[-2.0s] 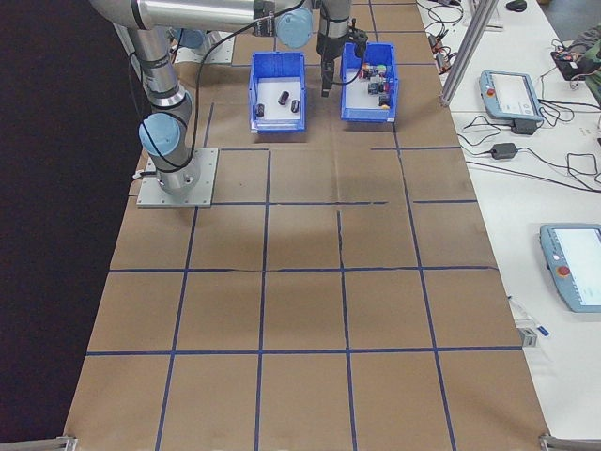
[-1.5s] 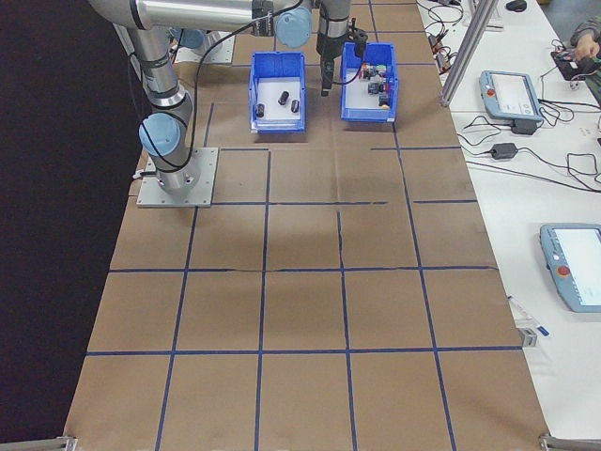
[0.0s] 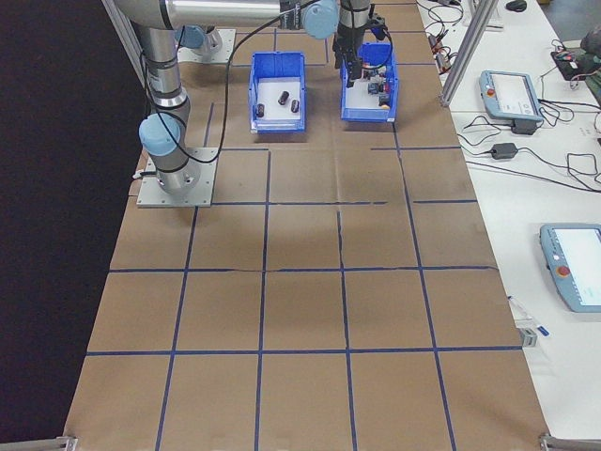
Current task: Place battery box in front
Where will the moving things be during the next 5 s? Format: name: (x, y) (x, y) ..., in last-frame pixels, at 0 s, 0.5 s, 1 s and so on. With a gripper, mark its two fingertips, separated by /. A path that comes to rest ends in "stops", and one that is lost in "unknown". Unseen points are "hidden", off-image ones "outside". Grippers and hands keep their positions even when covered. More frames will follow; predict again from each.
blue bin with black batteries: (278, 92) (278, 92) (278, 92) (278, 92) (278, 92) (278, 92) (278, 92) (278, 92) (280, 92) (283, 93) (296, 80)
blue bin with colored push buttons: (369, 83) (369, 83) (369, 83) (369, 83) (369, 83) (369, 83) (369, 83) (369, 83) (380, 87) (391, 92) (399, 107)
right gripper: (351, 86)/(338, 69) (356, 76)/(337, 65) (361, 66)/(337, 61) (365, 58)/(336, 58) (360, 62)/(333, 62) (355, 67)/(329, 67) (350, 70)/(333, 70) (344, 72)/(339, 72) (354, 76)/(349, 76) (363, 79)/(359, 79) (369, 93)/(364, 93)
left gripper: outside outside outside (257, 35)/(276, 44) (252, 48)/(273, 53) (247, 61)/(271, 62) (248, 67)/(269, 67) (250, 71)/(268, 71) (253, 73)/(266, 73) (257, 75)/(264, 75) (270, 61)/(274, 61)

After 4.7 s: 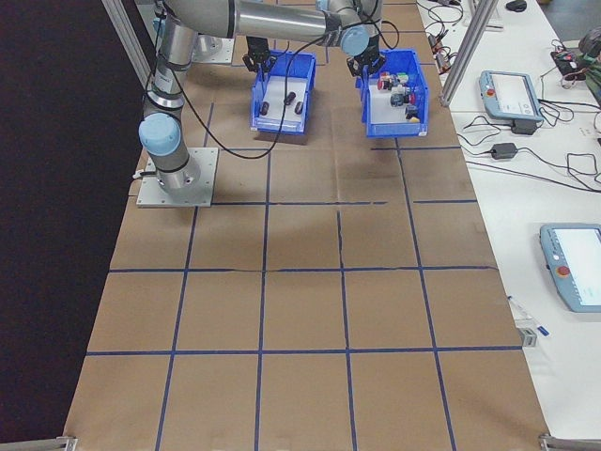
blue bin with black batteries: (284, 93) (302, 74) (321, 55) (346, 62) (366, 69) (367, 77) (368, 84) (369, 89) stops
blue bin with colored push buttons: (394, 93) (400, 113) (406, 133) (382, 140) (357, 145) (338, 148) (319, 150) (305, 148) (300, 134) (296, 119) (293, 109)
right gripper: (366, 80)/(362, 80) (370, 98)/(366, 98) (375, 117)/(370, 117) (350, 122)/(346, 122) (326, 126)/(322, 126) (308, 129)/(303, 129) (289, 131)/(284, 131) (275, 129)/(270, 129) (272, 116)/(267, 116) (269, 104)/(264, 104) (267, 94)/(262, 94)
left gripper: (258, 75)/(263, 75) (275, 54)/(280, 54) (291, 34)/(296, 34) (316, 40)/(321, 40) (334, 46)/(341, 46) (330, 44)/(344, 44) (326, 42)/(347, 42) (323, 41)/(348, 41) outside outside outside

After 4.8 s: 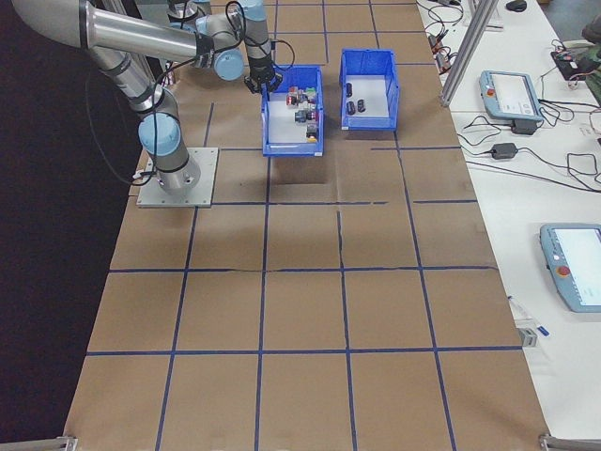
right gripper: (267, 96)/(262, 96) (267, 90)/(262, 90) (268, 85)/(263, 85) (276, 80)/(263, 79) (285, 75)/(263, 73) (294, 76)/(269, 72) (306, 89)/(286, 79) (318, 102)/(303, 85) (325, 101)/(318, 84) (332, 100)/(331, 82) (336, 97)/(336, 80)

